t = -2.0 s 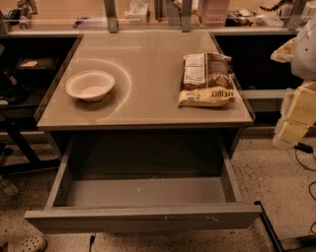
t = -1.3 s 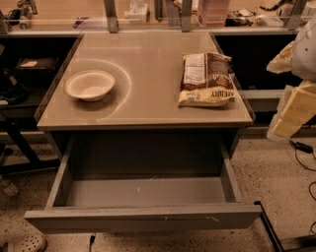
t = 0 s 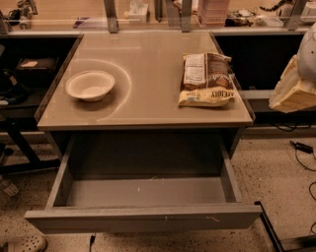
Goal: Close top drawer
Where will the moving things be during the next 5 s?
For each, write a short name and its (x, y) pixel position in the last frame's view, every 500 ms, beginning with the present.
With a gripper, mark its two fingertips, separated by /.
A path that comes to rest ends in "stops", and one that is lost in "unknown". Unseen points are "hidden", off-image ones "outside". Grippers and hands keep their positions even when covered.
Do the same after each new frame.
gray top drawer: (144, 182) (144, 182) (144, 182) (144, 182) (144, 182) (144, 182) (144, 182) (144, 182) (144, 182) (144, 179) (144, 171)
robot gripper with yellow fingers: (272, 108)/(270, 100) (271, 160)/(269, 153) (262, 221)/(259, 213) (261, 229)/(258, 221) (246, 238)/(242, 232) (224, 249)/(219, 246) (208, 249)/(205, 242) (204, 243)/(201, 236) (203, 241)/(200, 234) (204, 244)/(202, 227) (208, 250)/(209, 209)

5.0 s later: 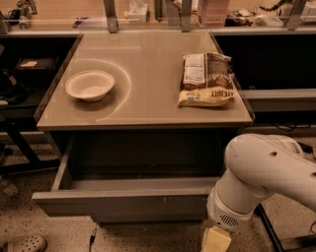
gray top drawer: (144, 171) (144, 168) (144, 168) (144, 168) (144, 168) (144, 168) (144, 168) (144, 168) (144, 168) (144, 162) (145, 156)
robot gripper with yellow fingers: (208, 250)/(209, 209) (207, 250)/(208, 208) (202, 250)/(204, 217) (201, 238)/(200, 224) (198, 228)/(196, 221) (196, 219)/(194, 212) (195, 214)/(193, 208) (195, 218)/(194, 206) (194, 228)/(197, 200) stops

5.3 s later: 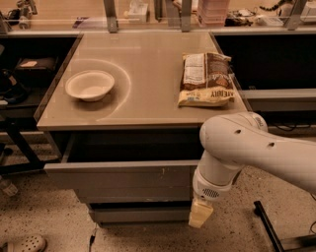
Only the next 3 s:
gray top drawer: (145, 153) (145, 153) (145, 153) (145, 153) (145, 153) (145, 153) (145, 142)
robot gripper with yellow fingers: (195, 226)/(197, 201) (194, 205)/(192, 199) (193, 188)/(191, 183) (193, 188)/(191, 183) (193, 188)/(191, 183) (192, 197)/(193, 179) (190, 212)/(197, 164)

